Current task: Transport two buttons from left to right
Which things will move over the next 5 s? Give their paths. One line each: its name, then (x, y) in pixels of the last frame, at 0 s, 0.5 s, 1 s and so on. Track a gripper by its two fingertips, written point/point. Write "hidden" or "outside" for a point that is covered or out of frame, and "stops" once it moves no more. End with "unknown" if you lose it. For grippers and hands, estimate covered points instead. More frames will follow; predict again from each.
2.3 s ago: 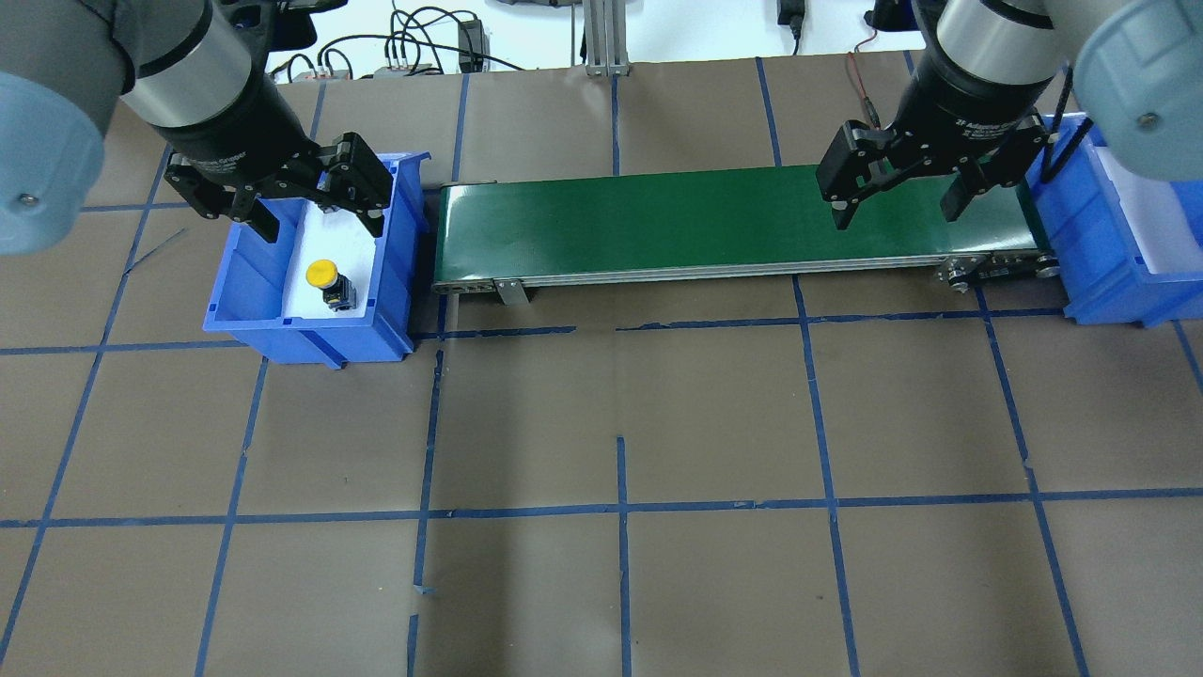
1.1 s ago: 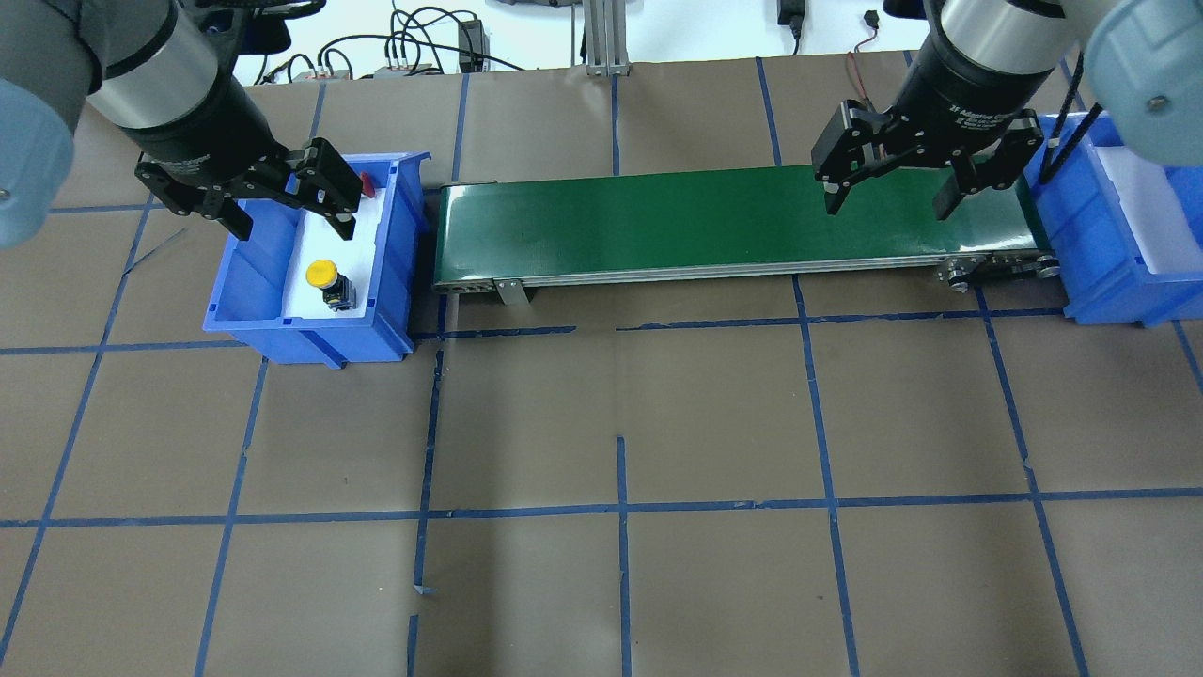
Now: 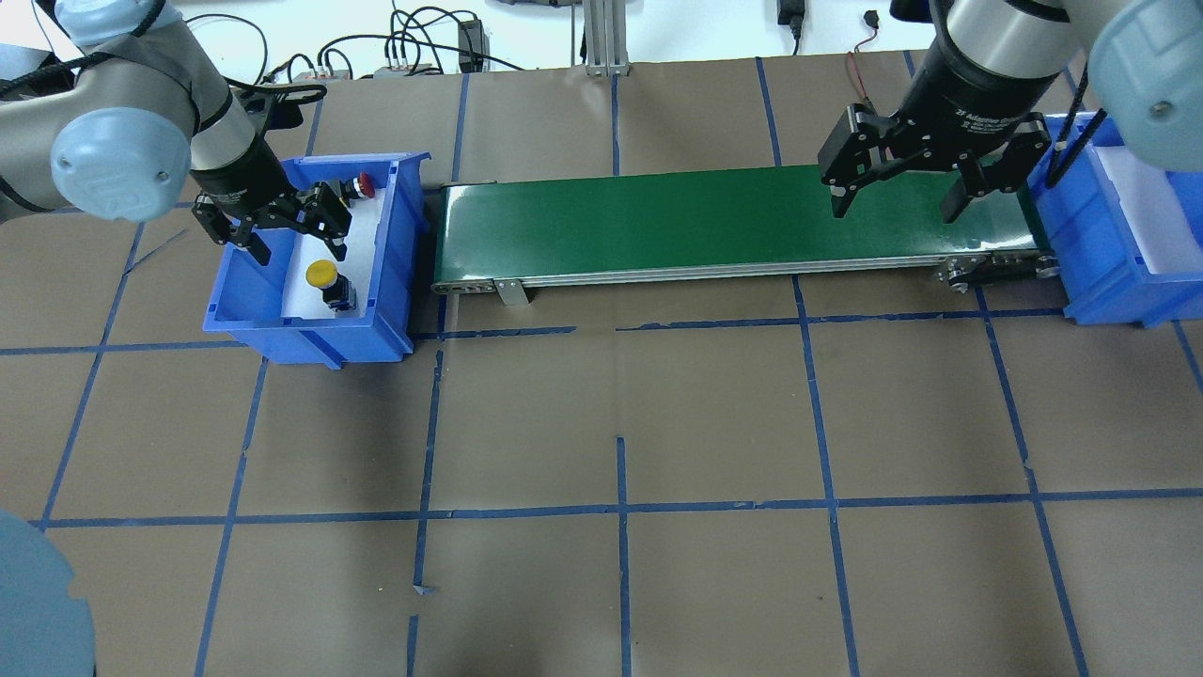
yellow push button: (329, 284) (329, 284) (329, 284) (324, 273) (331, 243) (378, 202) (468, 194) (508, 211) (521, 215) (533, 213) (543, 211)
robot's left gripper: (272, 259)/(342, 254) (295, 266)/(359, 263) (300, 282)/(356, 279) (310, 285)/(348, 285) (304, 236)/(330, 236) (357, 190)/(385, 190) (468, 199)/(495, 199) (501, 216)/(525, 217) (484, 208)/(539, 212) (428, 183)/(502, 189) (329, 155)/(388, 181)

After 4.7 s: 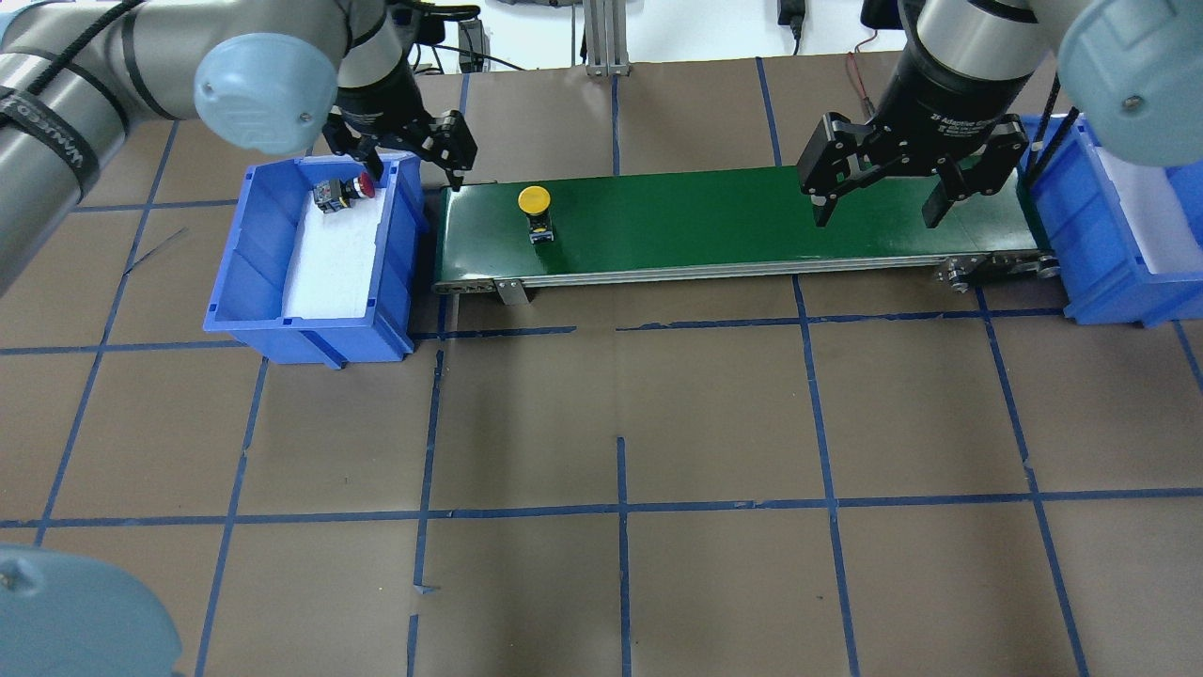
yellow push button: (538, 213) (546, 211) (559, 211) (571, 211) (581, 210) (591, 209) (600, 209) (612, 209) (622, 207) (633, 207) (644, 207)
robot's left gripper: (383, 175)/(455, 184) (318, 146)/(364, 184) (326, 147)/(339, 200) (324, 164)/(332, 216) (330, 172)/(339, 222) (333, 175)/(341, 225) (333, 173)/(341, 223) (338, 178)/(346, 228) (339, 182)/(348, 233) stops

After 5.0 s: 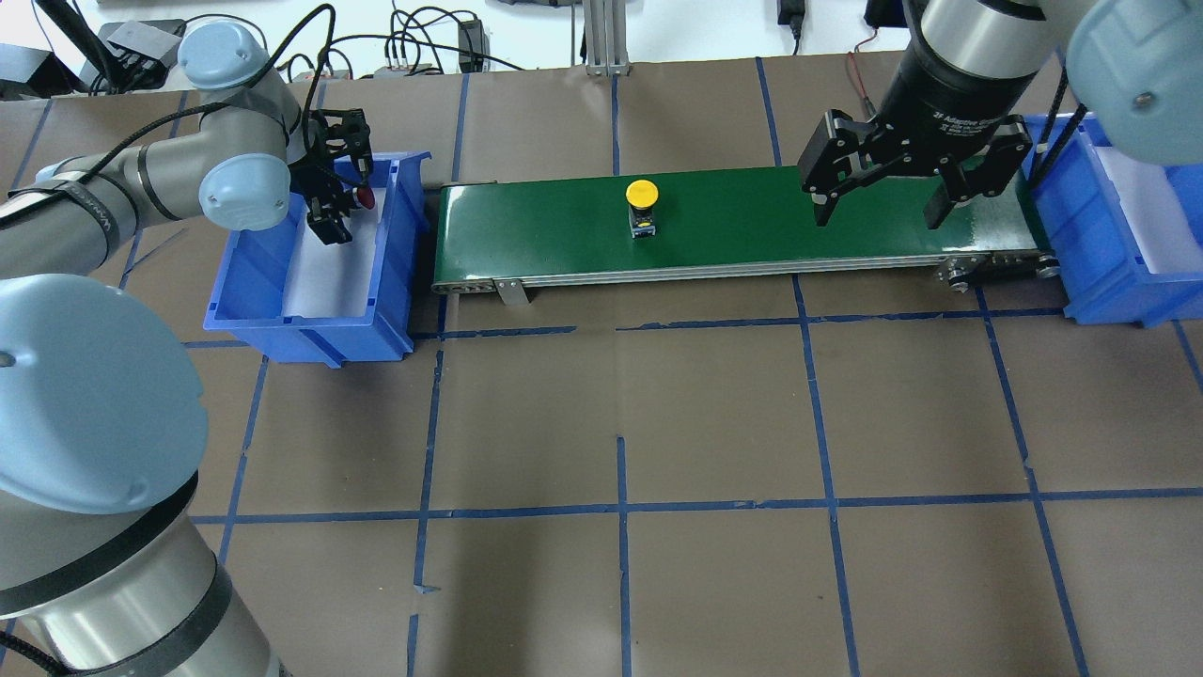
yellow push button: (643, 207) (651, 207) (663, 206) (674, 205) (683, 205) (694, 203) (704, 203) (714, 203) (724, 203) (734, 202) (743, 201)
red push button: (346, 201) (343, 205) (327, 183) (355, 163) (461, 172) (479, 192) (503, 217) (521, 226) (531, 227) (540, 226) (550, 224)
robot's left gripper: (336, 190)/(345, 239) (340, 198)/(345, 223) (328, 171)/(333, 197) (349, 153)/(355, 182) (449, 165)/(462, 192) (475, 188)/(503, 201) (492, 217)/(523, 215) (509, 229)/(539, 226) (492, 229)/(557, 223) (454, 224)/(535, 219) (389, 282)/(483, 282)
robot's right gripper: (824, 218)/(925, 222) (825, 218)/(927, 221) (826, 219)/(927, 221) (826, 218)/(928, 221) (828, 218)/(929, 221) (830, 218)/(932, 221) (831, 211)/(931, 210) (817, 190)/(906, 179) (828, 177)/(901, 146) (842, 168)/(899, 124) (845, 196)/(874, 141)

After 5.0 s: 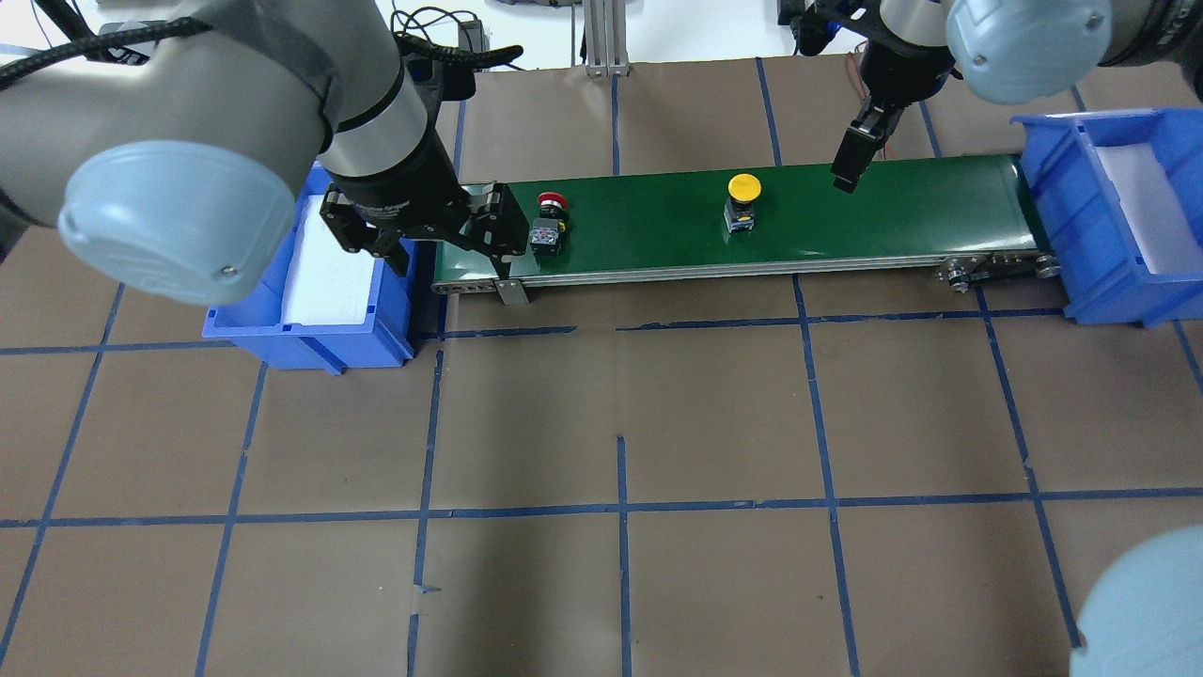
yellow push button: (742, 201) (754, 201) (765, 201) (774, 201) (783, 200) (791, 200) (800, 195) (831, 149) (937, 82) (1042, 107) (1147, 131)
red push button: (549, 224) (560, 224) (570, 223) (579, 222) (589, 221) (599, 220) (608, 220) (617, 220) (626, 220) (634, 219) (641, 218)
robot's left gripper: (394, 281)/(488, 282) (359, 276)/(456, 272) (361, 274)/(458, 270) (359, 279)/(457, 274) stops
robot's right gripper: (846, 194)/(877, 138) (839, 216)/(847, 159) (829, 227)/(827, 168) (825, 225)/(818, 166) (810, 225)/(804, 167) (798, 229)/(793, 171) (799, 224)/(796, 187) (814, 172)/(813, 144) (940, 103)/(946, 74) (1172, 107)/(1183, 77) (1196, 155)/(1200, 126)

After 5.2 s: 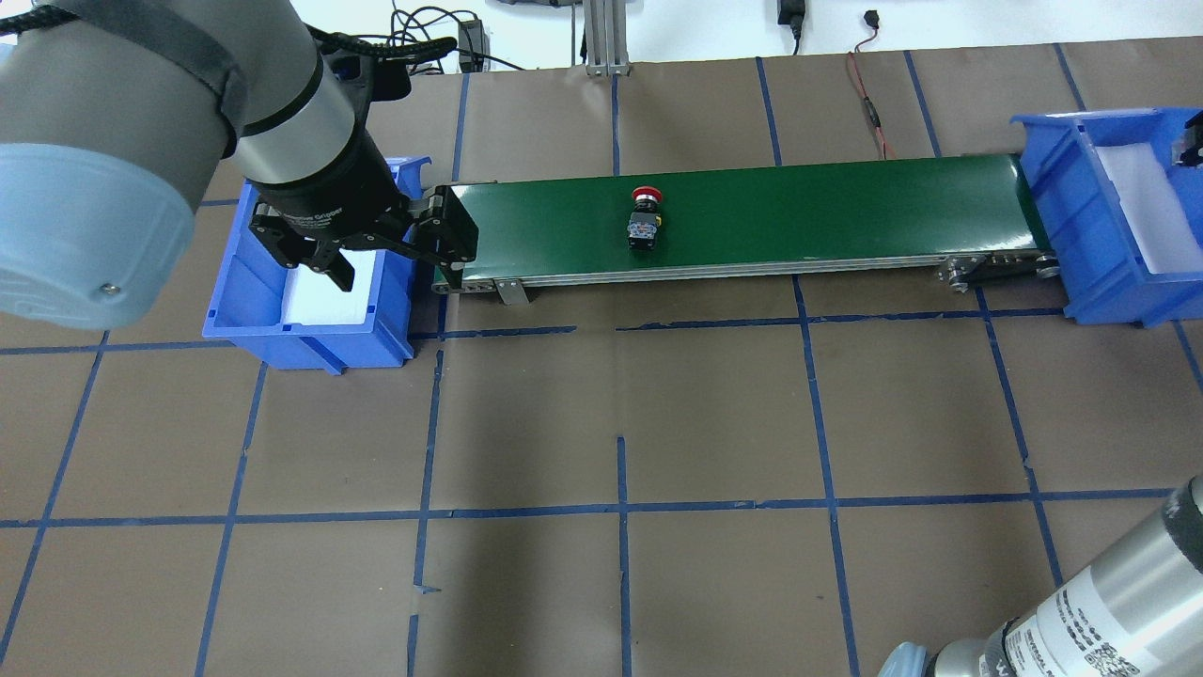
yellow push button: (1197, 143) (1158, 181) (1152, 185) (1152, 183) (1152, 182) (1152, 182) (1152, 182) (1152, 182) (1152, 182) hidden hidden
red push button: (645, 218) (658, 216) (668, 216) (678, 216) (687, 216) (695, 214) (702, 214) (712, 214) (723, 214) (732, 213) (738, 213)
robot's right gripper: (1179, 172)/(1180, 144) (1151, 208)/(1146, 183) (1149, 214)/(1144, 188) (1178, 208)/(1173, 154) (1180, 164)/(1190, 107) (1075, 143)/(1109, 93) (918, 155)/(975, 117) (812, 161)/(883, 144) (778, 168)/(853, 165) (744, 189)/(815, 199) (718, 204)/(785, 217)

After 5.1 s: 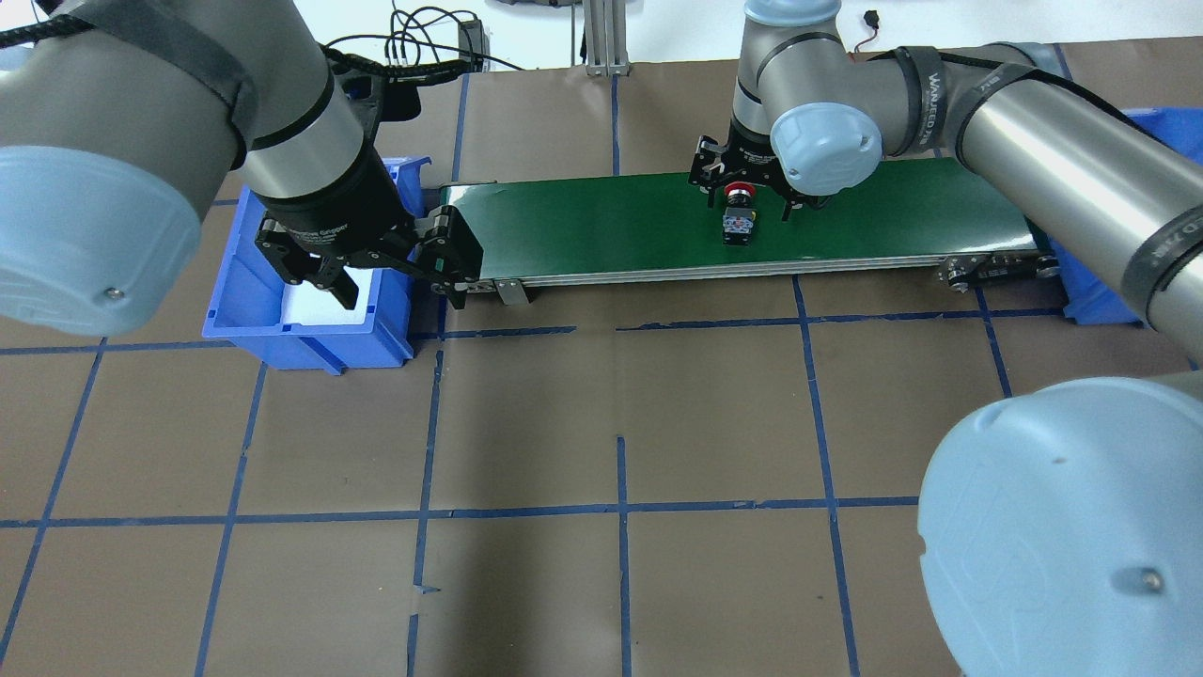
red push button: (739, 213) (751, 211) (845, 176) (966, 143) (1113, 149) (1153, 172) (1146, 204) (1142, 222) stops
robot's left gripper: (361, 299)/(459, 298) (361, 295)/(459, 294) (362, 295)/(460, 293) (362, 295)/(460, 293) (360, 294)/(459, 292) (355, 280)/(454, 277) (329, 252)/(429, 252) (292, 241)/(391, 235) stops
robot's right gripper: (719, 207)/(785, 220) (735, 224)/(770, 230) (765, 194)/(796, 196) (949, 158)/(982, 152) (1126, 168)/(1159, 159) (1152, 191)/(1183, 184) (1144, 219)/(1173, 214) (1134, 233)/(1162, 228) (1143, 210)/(1200, 200) (1142, 162)/outside (963, 138)/(1055, 123)

